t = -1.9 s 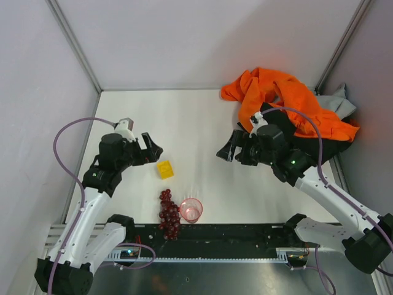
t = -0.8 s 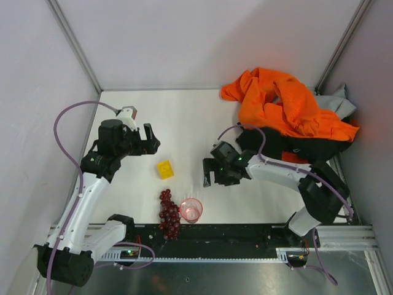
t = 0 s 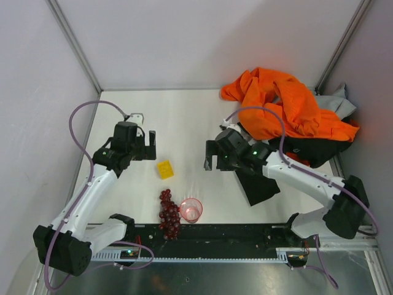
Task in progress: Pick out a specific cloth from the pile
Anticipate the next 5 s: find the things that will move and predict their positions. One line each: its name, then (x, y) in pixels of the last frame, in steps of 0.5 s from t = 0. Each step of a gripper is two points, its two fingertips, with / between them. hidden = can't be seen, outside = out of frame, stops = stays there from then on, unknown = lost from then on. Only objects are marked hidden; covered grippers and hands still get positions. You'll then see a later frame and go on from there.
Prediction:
large bright orange sweatshirt: (284, 105) (284, 105) (284, 105) (284, 105) (284, 105) (282, 104) (282, 104) (287, 100) (294, 92) (295, 89) (292, 91)
black garment: (288, 157) (288, 157) (288, 157) (287, 156) (283, 154) (278, 153) (277, 152) (282, 137) (291, 123) (295, 122) (291, 127)
grey garment: (302, 119) (302, 119) (302, 119) (302, 119) (302, 118) (301, 117) (301, 117) (294, 114) (286, 108) (279, 106) (275, 111)
robot's right gripper: (205, 166)/(226, 166) (254, 150)/(276, 158) (268, 158)/(289, 169) (259, 150)/(278, 160) (247, 146)/(266, 154) (249, 152)/(259, 154) (253, 151)/(254, 151) (264, 128)/(266, 128) (297, 90)/(299, 91) (306, 99)/(307, 100) (294, 118)/(295, 118)

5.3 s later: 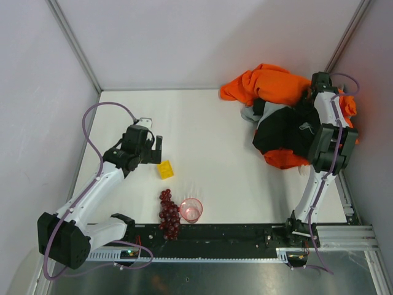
large bright orange sweatshirt: (291, 91) (292, 91) (292, 91) (292, 91) (292, 91) (292, 91) (293, 93) (295, 91) (297, 84) (297, 79) (299, 81)
black garment: (290, 128) (292, 129) (293, 131) (294, 129) (294, 129) (293, 129) (291, 130) (292, 124) (294, 106) (294, 100) (294, 107)
grey garment: (274, 112) (275, 114) (275, 114) (275, 114) (275, 114) (275, 114) (275, 114) (273, 111) (269, 100) (268, 94) (268, 99)
robot's left gripper: (137, 154)/(159, 156) (137, 154)/(159, 156) (138, 154)/(159, 155) (138, 153)/(160, 155) (154, 144)/(173, 148) (173, 141)/(190, 147) (179, 150)/(195, 156) (176, 157)/(193, 163) (172, 154)/(190, 159) stops
robot's right gripper: (293, 117)/(296, 119) (293, 104)/(312, 116) (304, 108)/(325, 121) (301, 152)/(322, 166) (302, 147)/(322, 161) (291, 144)/(311, 155) (296, 145)/(303, 148) (297, 142)/(298, 142) (304, 98)/(306, 99) (306, 92)/(308, 93) (296, 104)/(297, 105)

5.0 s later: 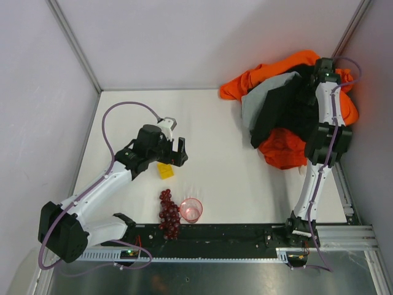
robot's left gripper: (169, 152)/(188, 157) (169, 152)/(188, 157) (168, 152)/(187, 158) (168, 152)/(186, 157) (168, 152)/(186, 157) (169, 153)/(188, 159) (201, 139)/(218, 141) (225, 154)/(241, 152) (233, 159)/(250, 154) (248, 163)/(265, 159) (261, 164)/(277, 158)
robot's right gripper: (297, 103)/(298, 104) (293, 109)/(294, 110) (288, 108)/(303, 117) (283, 120)/(302, 130) (253, 126)/(270, 133) (246, 103)/(256, 109) (253, 105)/(262, 113) (254, 108)/(266, 118) (269, 115)/(282, 127) (281, 129)/(296, 141) (287, 133)/(301, 147)

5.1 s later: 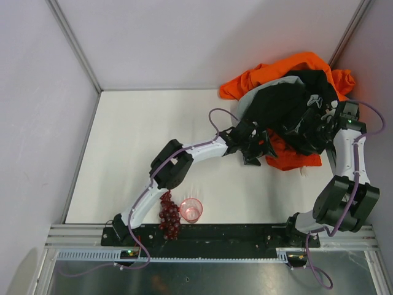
red-orange drawstring shorts: (288, 146) (290, 147) (291, 148) (291, 148) (291, 145) (284, 142) (273, 135) (229, 113) (171, 95) (156, 97) (146, 97)
black garment: (293, 112) (293, 112) (293, 112) (293, 112) (293, 111) (293, 113) (291, 118) (287, 120) stops
robot's left gripper: (263, 165)/(278, 158) (275, 165)/(289, 157) (282, 162)/(283, 162) (280, 161)/(281, 161) (284, 149)/(284, 149) (275, 145)/(275, 145) (266, 129)/(266, 129) (231, 91)/(232, 91) (172, 60)/(172, 60) (156, 61)/(156, 61) (147, 54)/(147, 54)

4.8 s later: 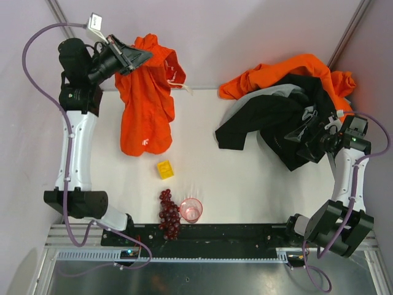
red-orange drawstring shorts: (147, 94) (143, 101) (144, 134) (145, 141) (146, 140) (146, 140) (146, 140) stops
robot's left gripper: (150, 55)/(151, 54) (146, 65)/(146, 65) (149, 110)/(149, 110) (150, 129)/(150, 129) (153, 144)/(153, 143) (154, 145)/(154, 145) (152, 147)/(154, 145) (146, 152)/(157, 139) (146, 147)/(157, 134) (145, 150)/(159, 140) (147, 150)/(167, 146)
robot's right gripper: (286, 137)/(297, 151) (282, 138)/(294, 152) (278, 141)/(292, 153) (275, 143)/(289, 156) (274, 145)/(289, 157) (274, 146)/(288, 158) (272, 147)/(287, 159) (270, 147)/(285, 159) (267, 148)/(282, 159) (265, 148)/(280, 159) (258, 151)/(275, 159)

